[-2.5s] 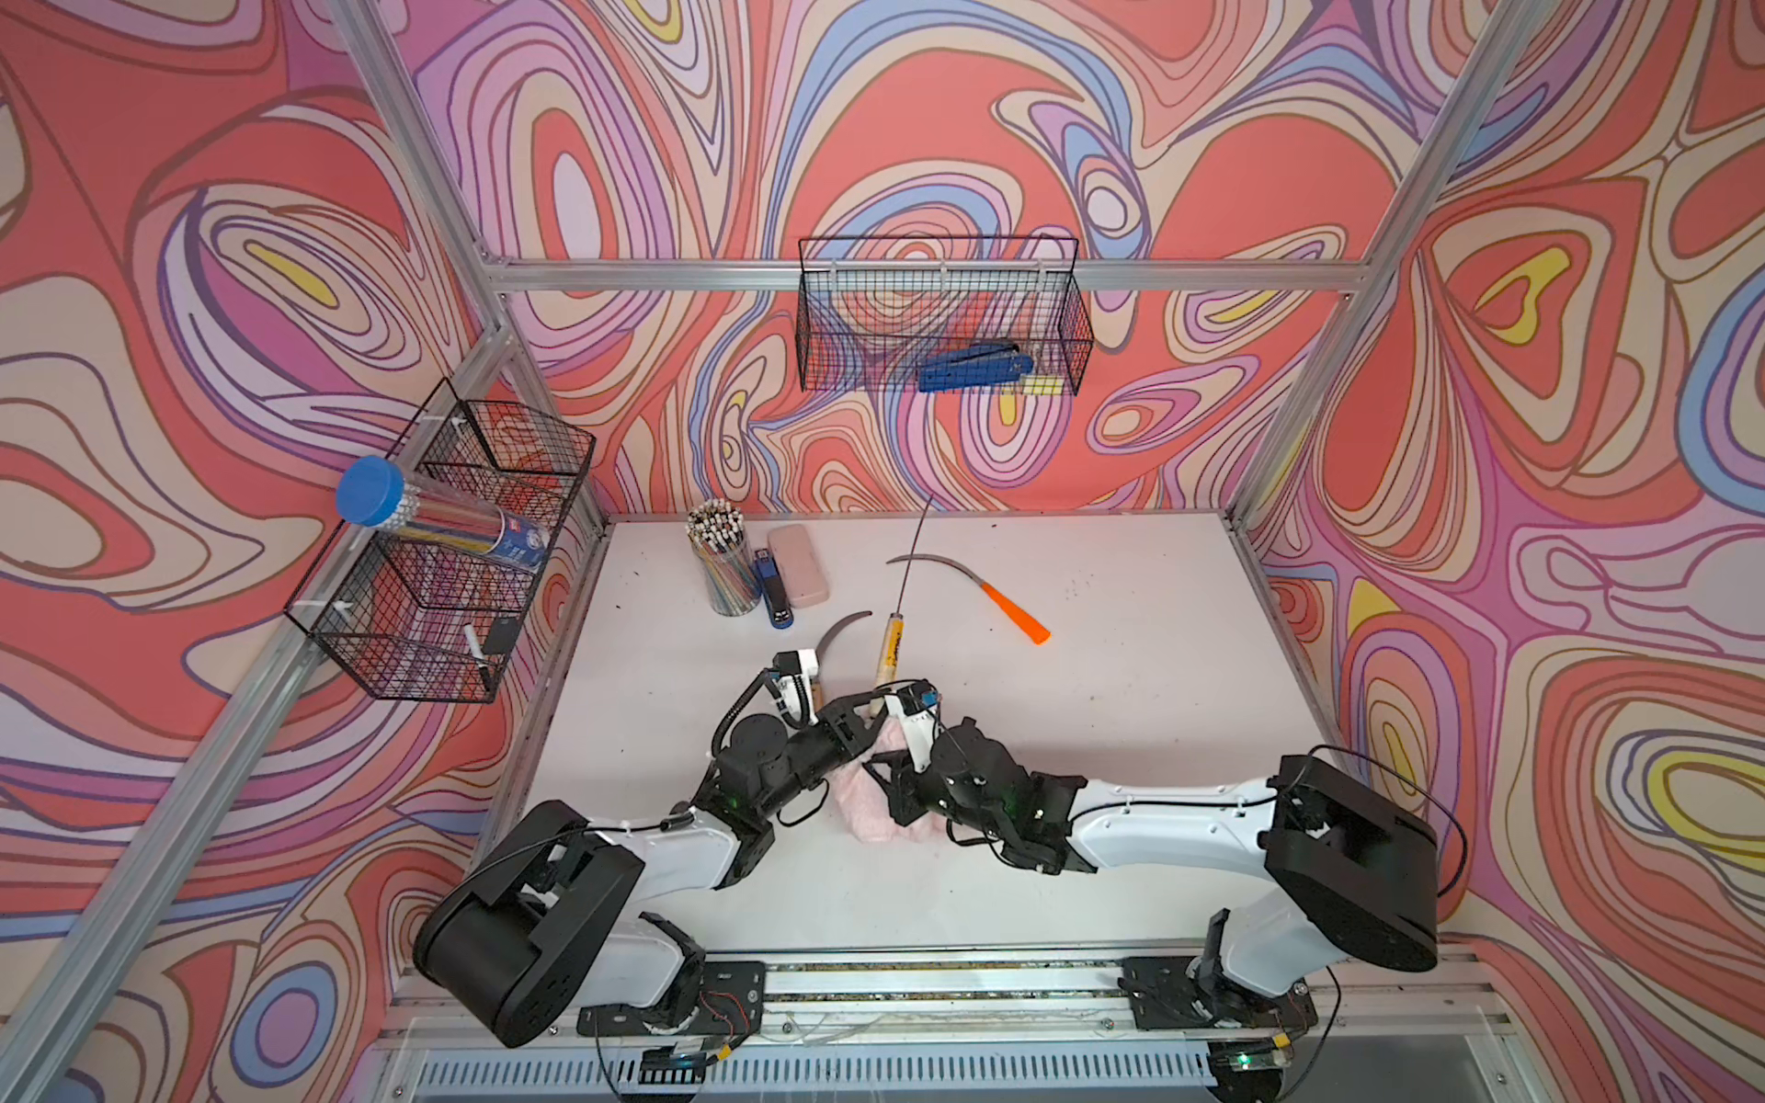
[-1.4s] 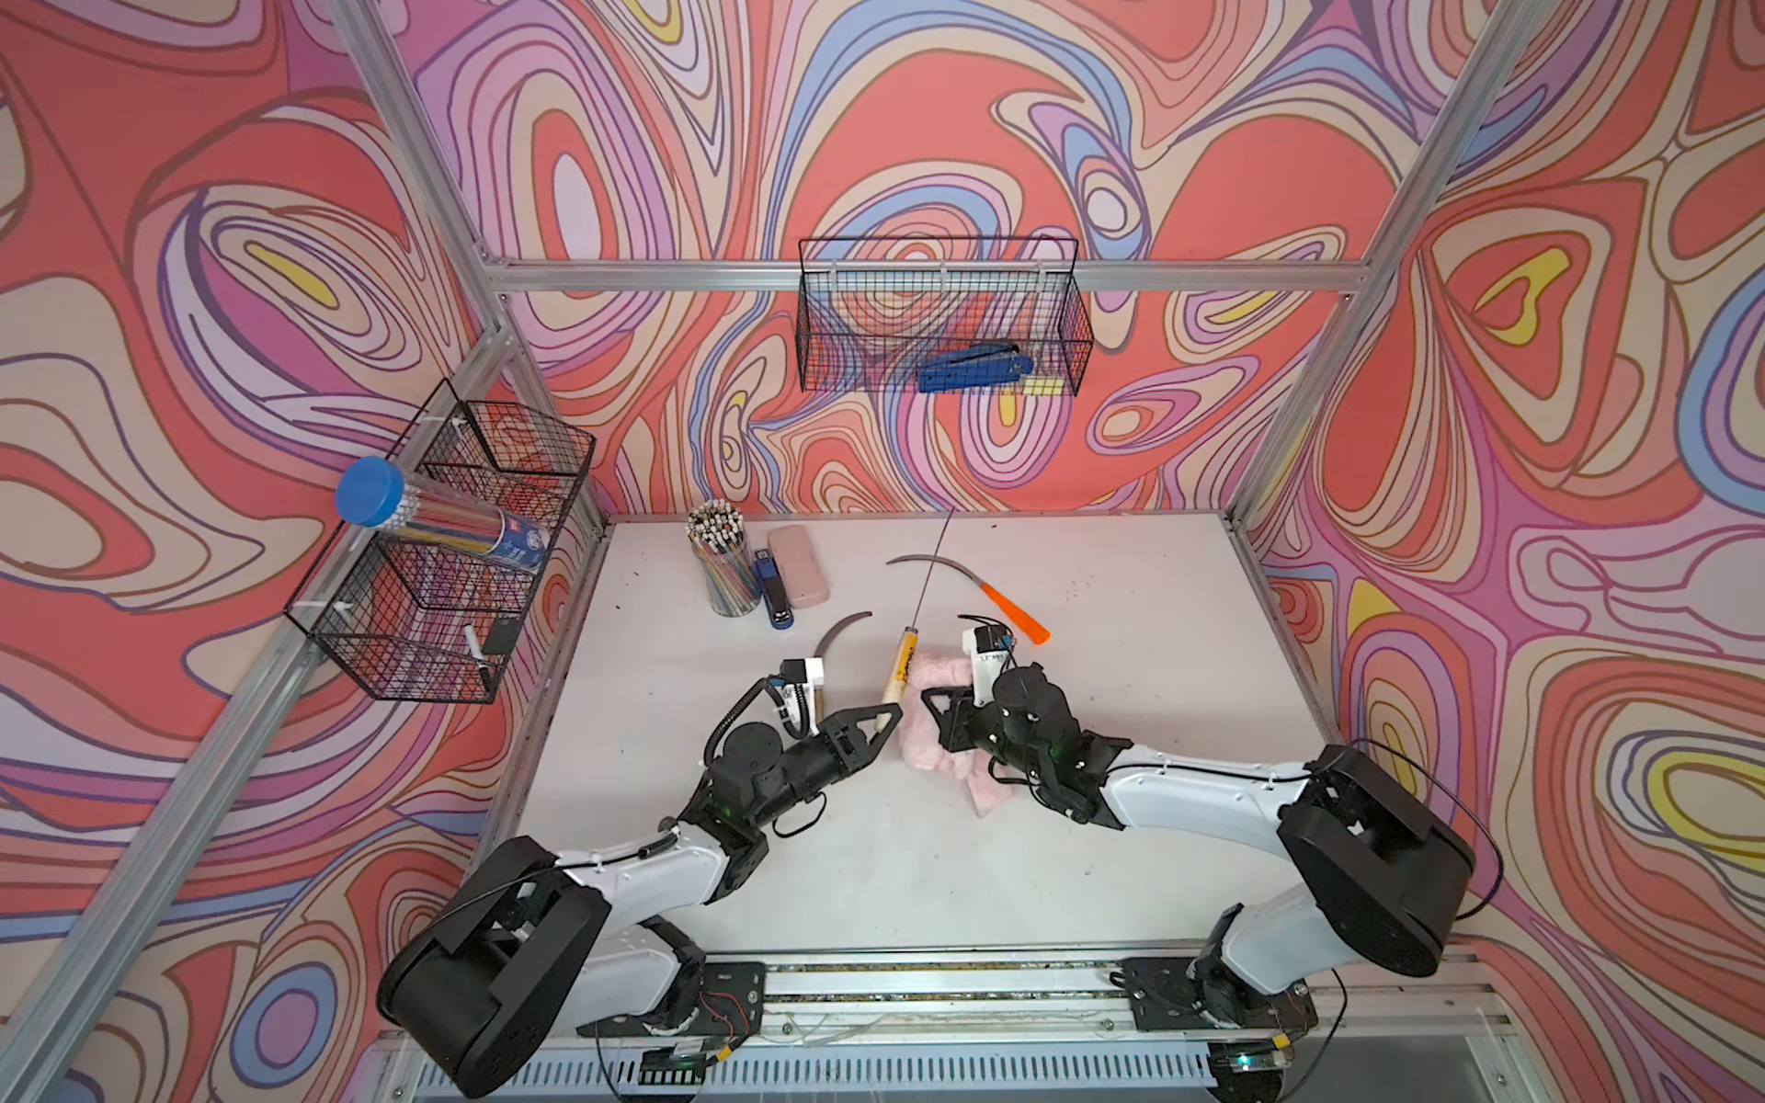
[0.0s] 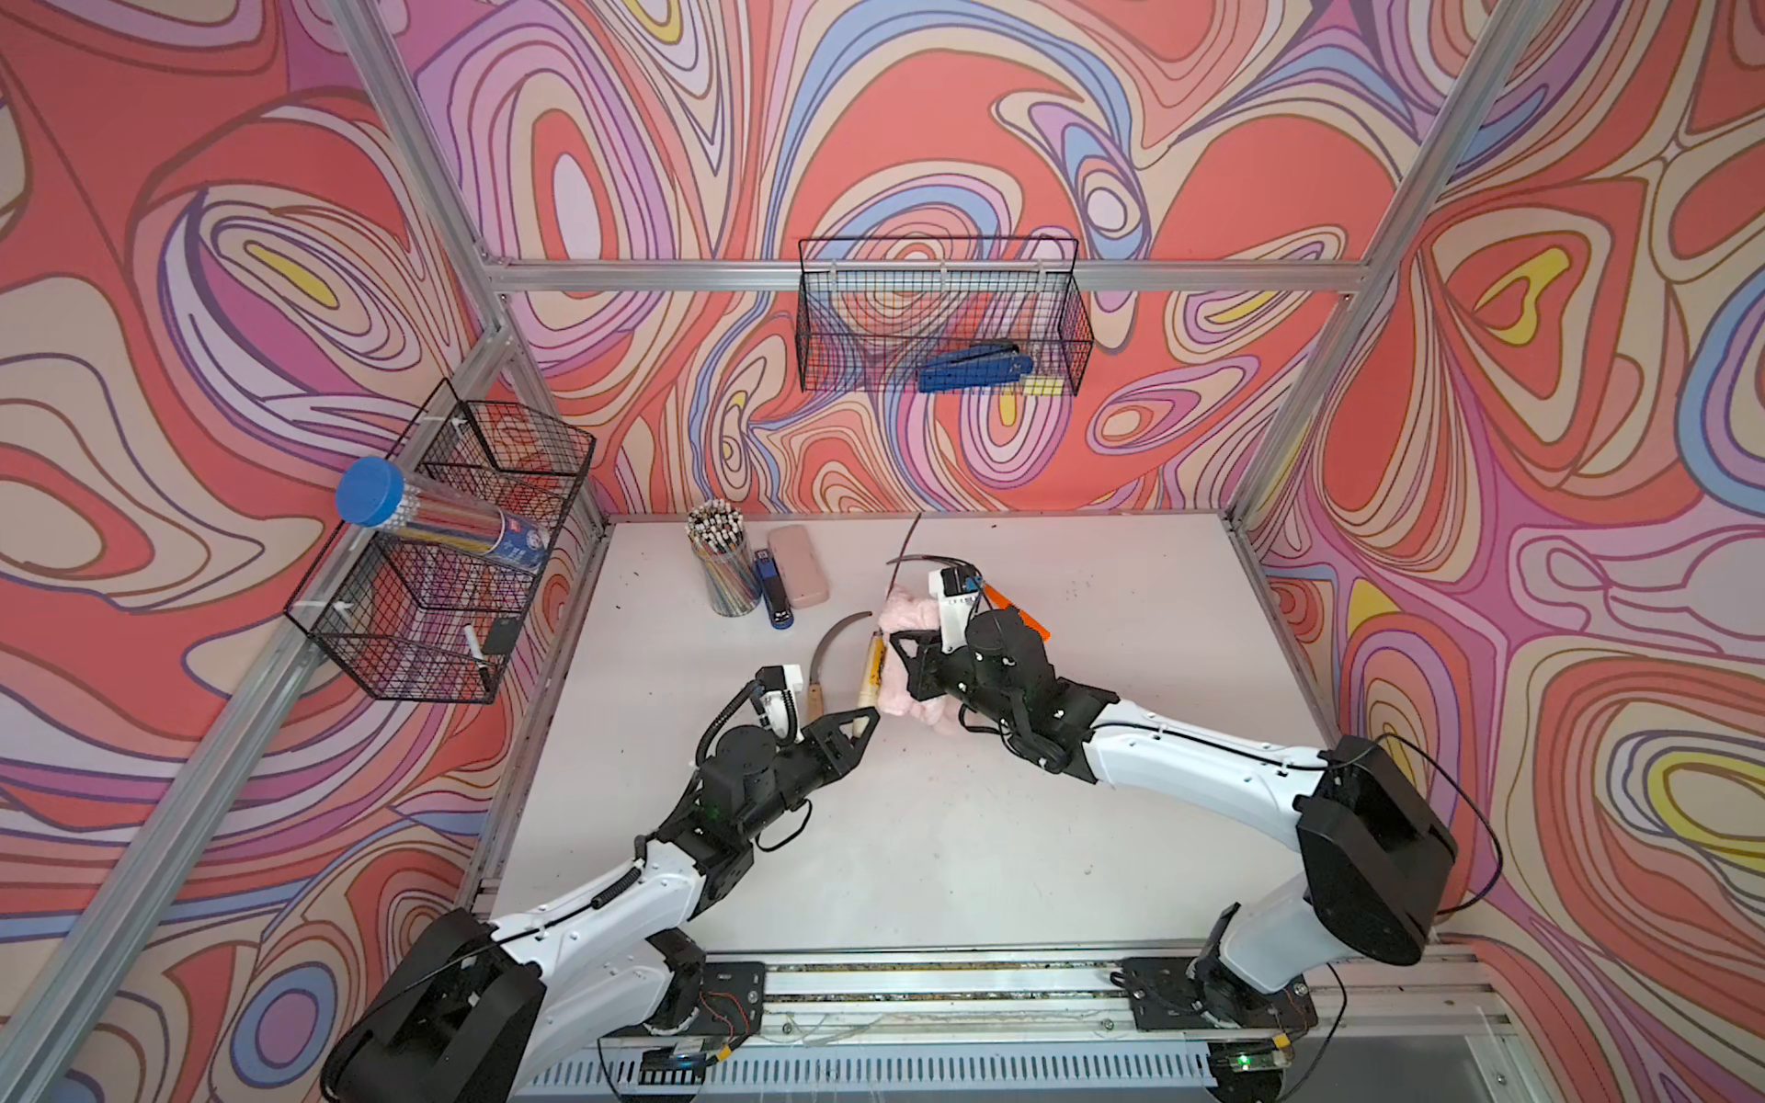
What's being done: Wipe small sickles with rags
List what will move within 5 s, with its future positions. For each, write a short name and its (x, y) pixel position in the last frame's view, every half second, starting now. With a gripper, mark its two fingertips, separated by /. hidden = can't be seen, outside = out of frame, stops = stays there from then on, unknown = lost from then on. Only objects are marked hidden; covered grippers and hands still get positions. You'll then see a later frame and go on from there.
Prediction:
pink rag: (916, 662) (888, 683) (897, 673) (900, 667) (882, 694) (923, 664) (915, 674) (873, 695) (895, 655) (890, 656) (867, 694)
robot's right gripper: (892, 636)/(898, 635) (859, 702)/(865, 699) (893, 650)/(899, 649) (880, 645)/(885, 644) (860, 704)/(865, 702) (966, 623)/(971, 623) (893, 636)/(898, 635) (849, 706)/(854, 704) (867, 653)/(873, 651) (873, 628)/(878, 627) (854, 712)/(859, 710)

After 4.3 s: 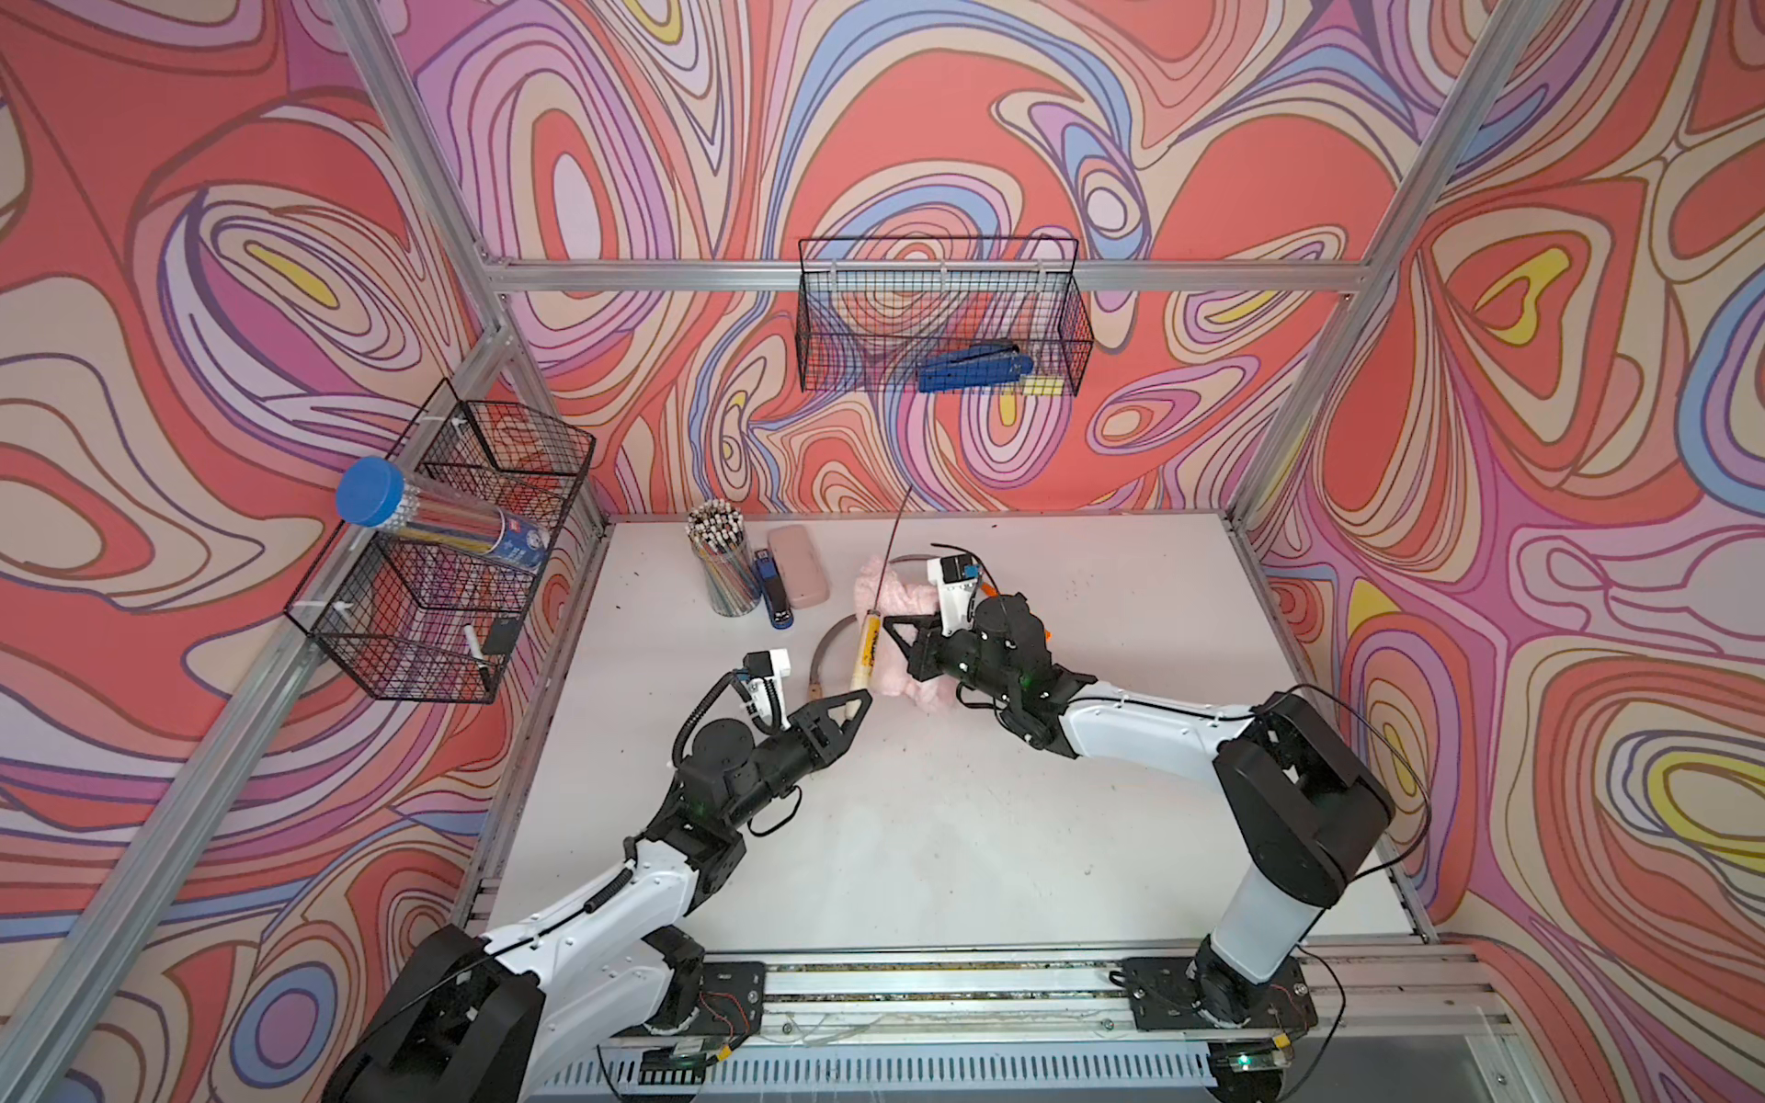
pink rag: (907, 631) (863, 692) (872, 698) (912, 647) (897, 639) (903, 671) (903, 655) (907, 612) (902, 591) (879, 653) (878, 624)
robot's right gripper: (885, 622)/(890, 620) (844, 686)/(849, 684) (861, 694)/(866, 691) (890, 637)/(896, 635) (873, 619)/(879, 618) (889, 665)/(894, 664) (876, 628)/(881, 628) (890, 579)/(896, 578) (891, 548)/(896, 548) (856, 656)/(862, 655) (868, 592)/(873, 591)

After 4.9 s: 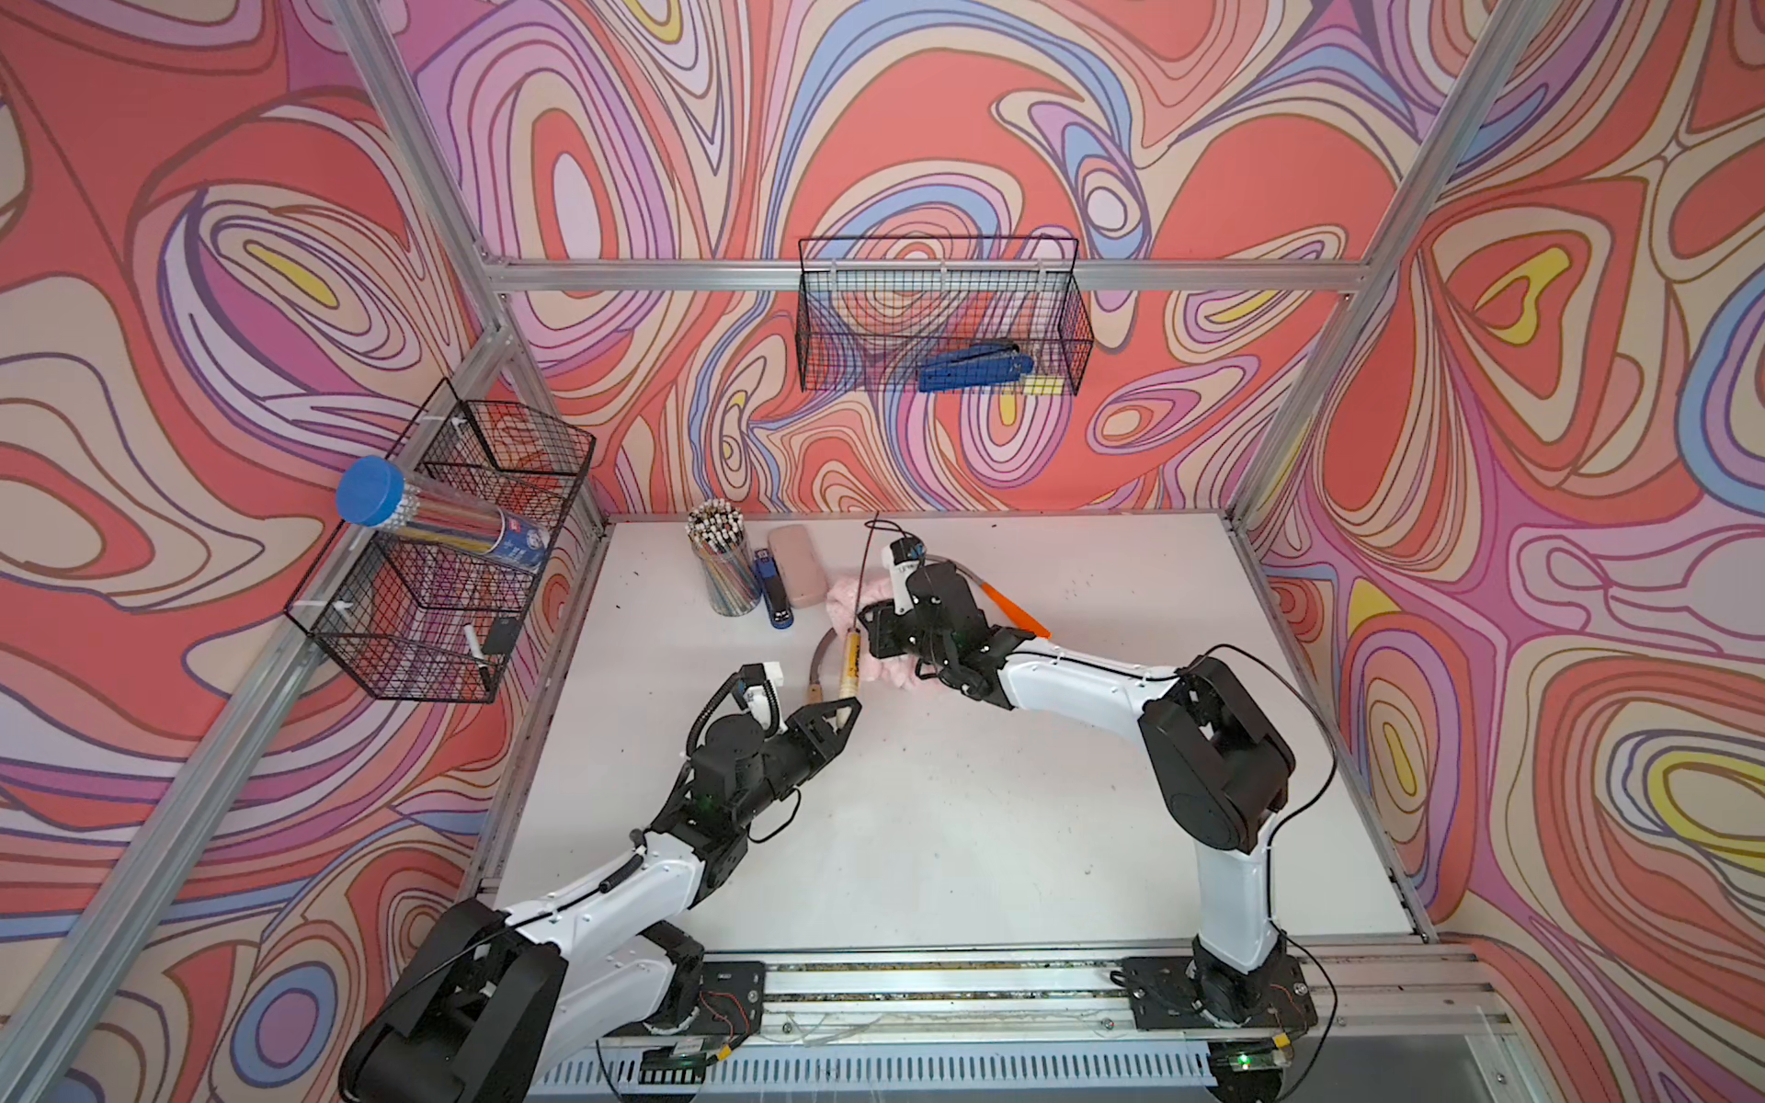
pink rag: (874, 629) (894, 607) (913, 585) (932, 593) (932, 574) (938, 562) (951, 560) (969, 561) (988, 563) (1007, 565) (1048, 546)
sickle with yellow-banded wooden handle: (858, 620) (860, 626) (863, 631) (877, 640) (875, 626) (873, 618) (869, 618) (862, 626) (855, 635) (847, 645) (822, 656)
robot's left gripper: (852, 713)/(858, 707) (852, 714)/(858, 708) (851, 724)/(857, 717) (848, 721)/(854, 715) (846, 713)/(852, 706) (845, 701)/(851, 695) (841, 691)/(847, 684) (817, 694)/(825, 687) (827, 695)/(835, 688) (793, 717)/(801, 711) (776, 732)/(784, 725)
robot's right gripper: (861, 612)/(867, 611) (882, 519)/(887, 518) (892, 555)/(897, 555) (925, 559)/(930, 560) (918, 538)/(923, 539) (925, 527)/(930, 528) (937, 525)/(943, 525) (944, 514)/(950, 513) (960, 513)/(965, 514) (997, 515)/(1003, 516) (1036, 497)/(1042, 498)

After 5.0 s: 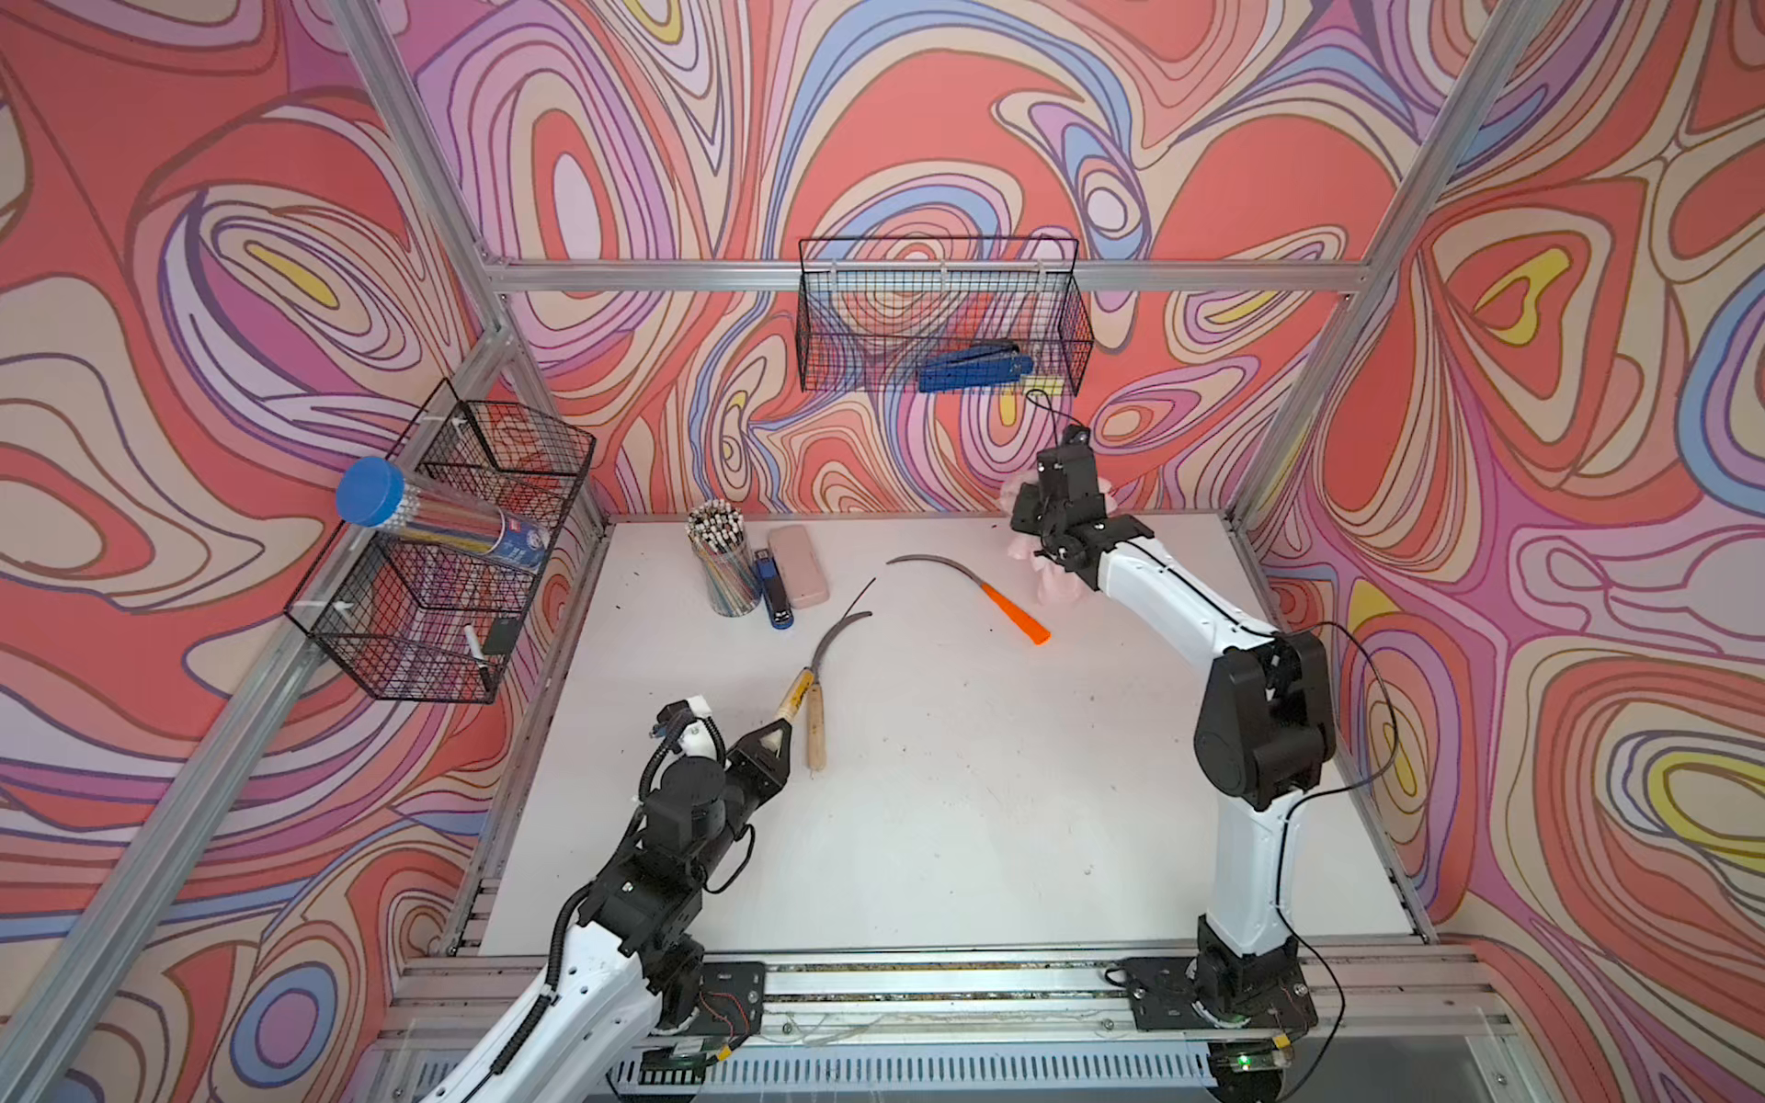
pink rag: (1048, 546) (988, 563) (934, 584) (887, 622) (863, 649) (877, 630) (875, 640) (868, 657) (880, 651) (890, 584) (870, 649)
robot's right gripper: (1036, 497)/(1043, 498) (957, 529)/(963, 529) (906, 560)/(912, 560) (865, 581)/(871, 580) (809, 663)/(815, 660) (839, 627)/(845, 625) (881, 547)/(887, 546) (835, 663)/(841, 661) (856, 626)/(862, 624) (880, 546)/(886, 546) (836, 656)/(842, 654)

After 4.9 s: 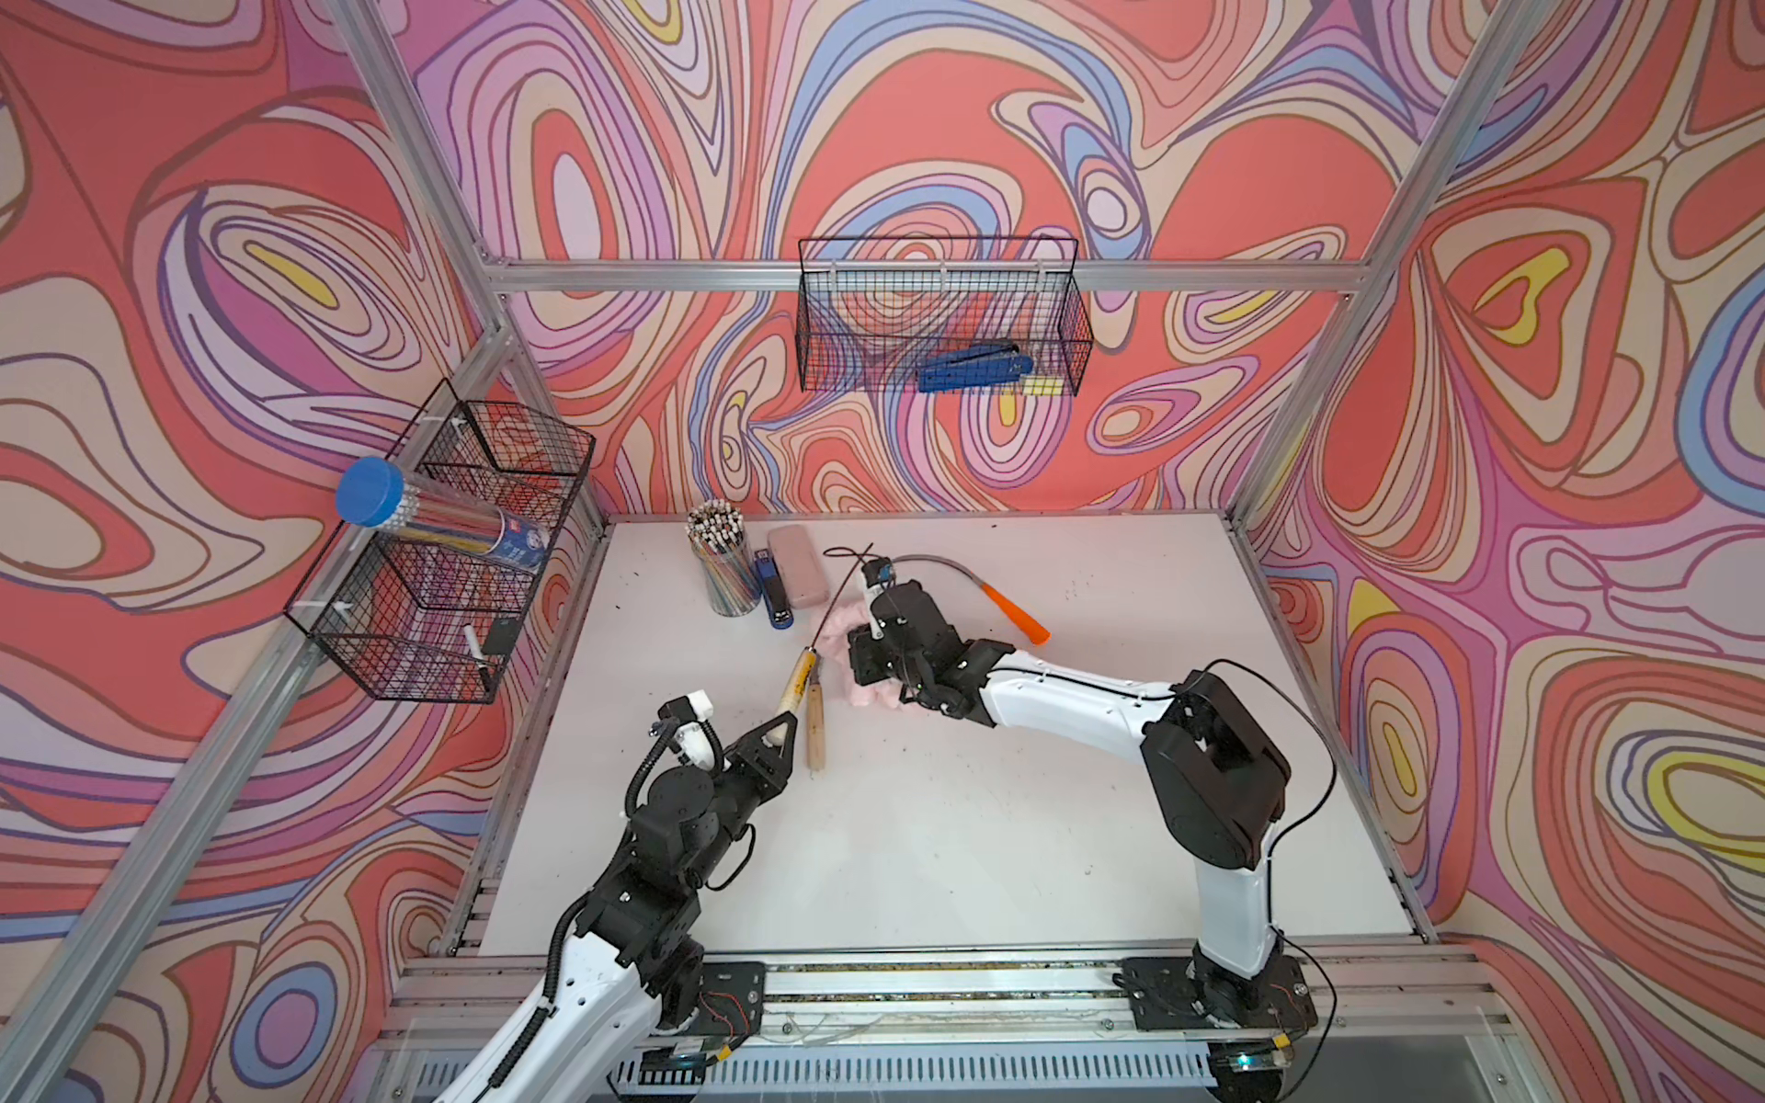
pink rag: (866, 656) (884, 621) (899, 595) (885, 615) (851, 667) (936, 607) (1060, 615) (1116, 654) (1120, 669) (1122, 682) (1122, 685)
sickle with yellow-banded wooden handle: (822, 640) (822, 638) (822, 638) (820, 639) (815, 635) (819, 637) (841, 652) (867, 668) (886, 678) (902, 687) (902, 687)
robot's left gripper: (783, 722)/(790, 717) (783, 722)/(790, 716) (784, 722)/(791, 717) (783, 723)/(791, 717) (781, 722)/(789, 716) (782, 722)/(789, 716) (795, 721)/(804, 716) (835, 724)/(848, 721) (856, 731)/(870, 730) (882, 728)/(897, 727) (886, 726)/(899, 726)
robot's right gripper: (852, 633)/(858, 631) (836, 641)/(843, 639) (891, 551)/(897, 551) (871, 605)/(877, 603) (830, 648)/(835, 645) (929, 560)/(936, 559) (1093, 598)/(1100, 599) (1146, 653)/(1153, 656) (1135, 661)/(1142, 663) stops

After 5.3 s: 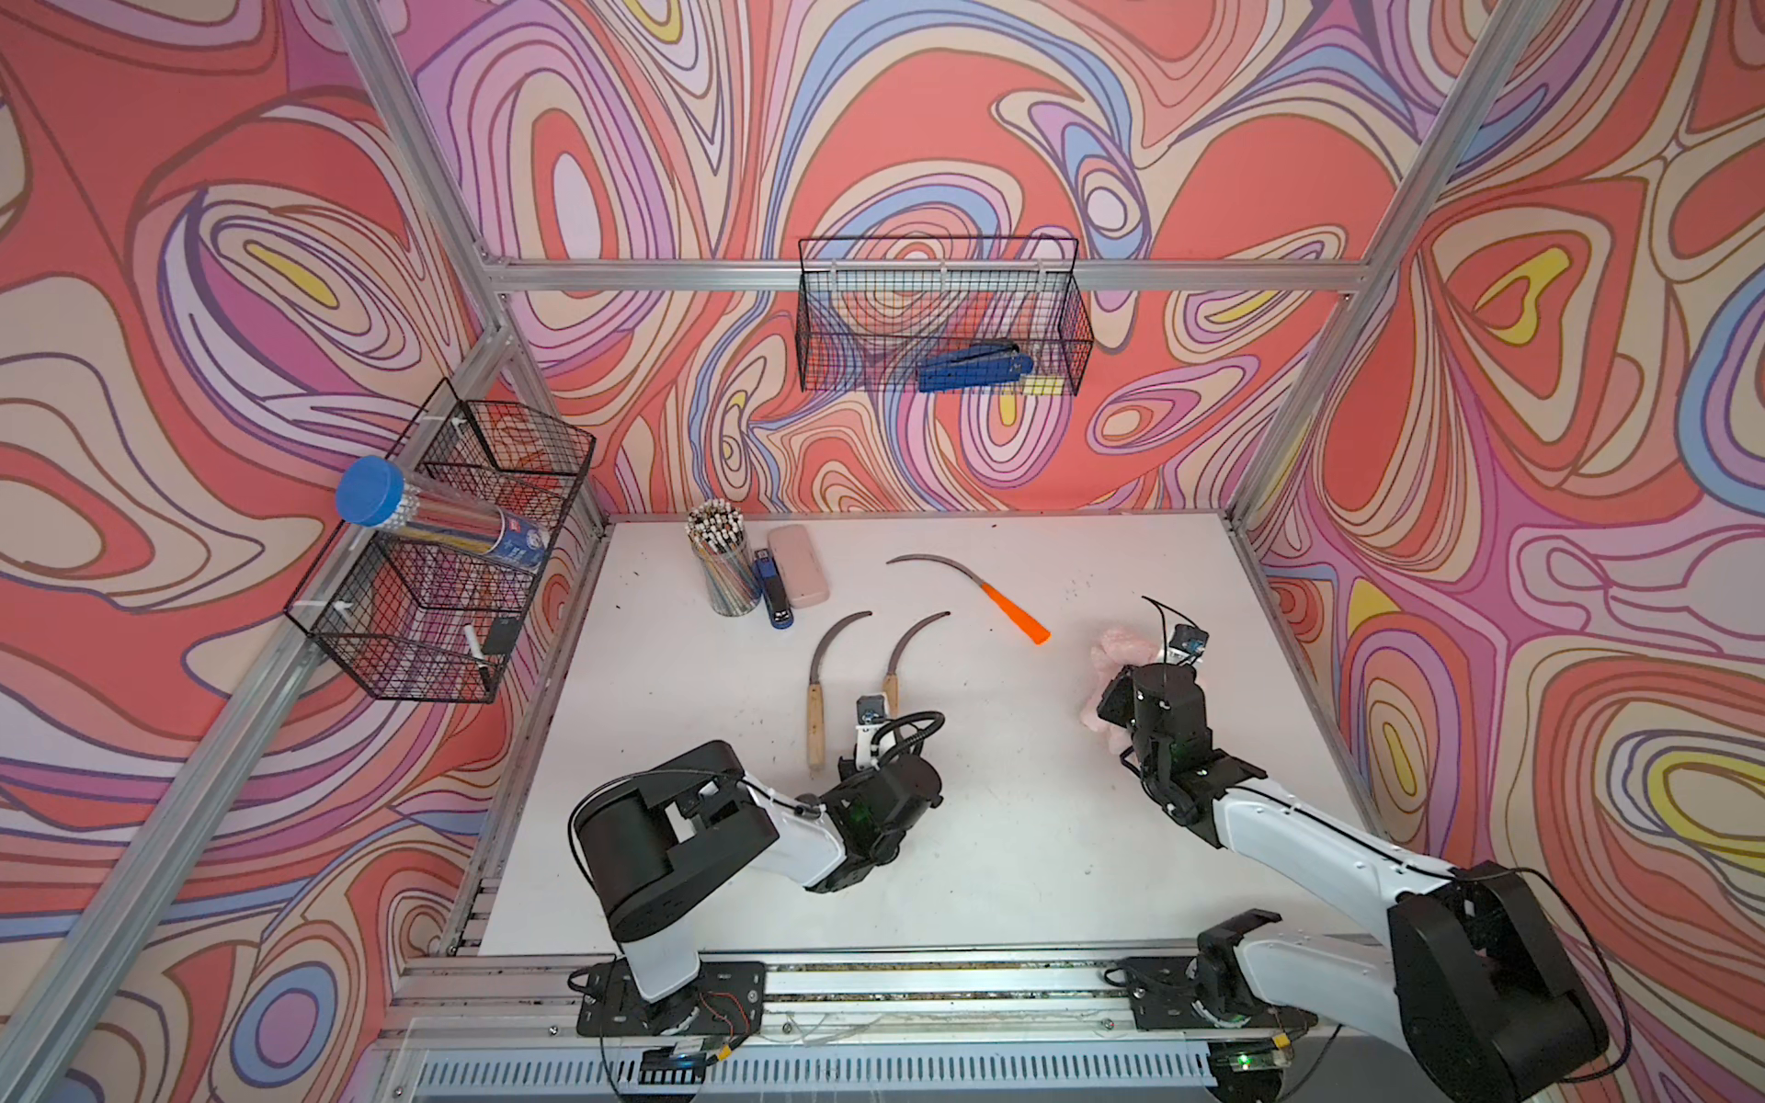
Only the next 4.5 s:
pink rag: (1122, 687) (1148, 699) (1162, 709) (1158, 714) (1158, 714) (1151, 696) (1117, 629) (1091, 651) (1074, 664) (1060, 681)
robot's left gripper: (882, 731)/(896, 730) (855, 723)/(907, 720) (948, 632)/(1009, 628) (1014, 628)/(1071, 632) (996, 632)/(1047, 631) (1009, 640)/(1067, 640) (988, 613)/(1054, 613) (968, 623)/(1033, 622) stops
robot's right gripper: (1128, 668)/(1135, 671) (1131, 667)/(1137, 670) (1172, 681)/(1177, 685) (1170, 680)/(1175, 684) (1167, 682)/(1172, 686) (1164, 679)/(1169, 683) (1102, 587)/(1107, 590) (1045, 626)/(1051, 628) (1036, 642)/(1041, 645) (1015, 644)/(1019, 646)

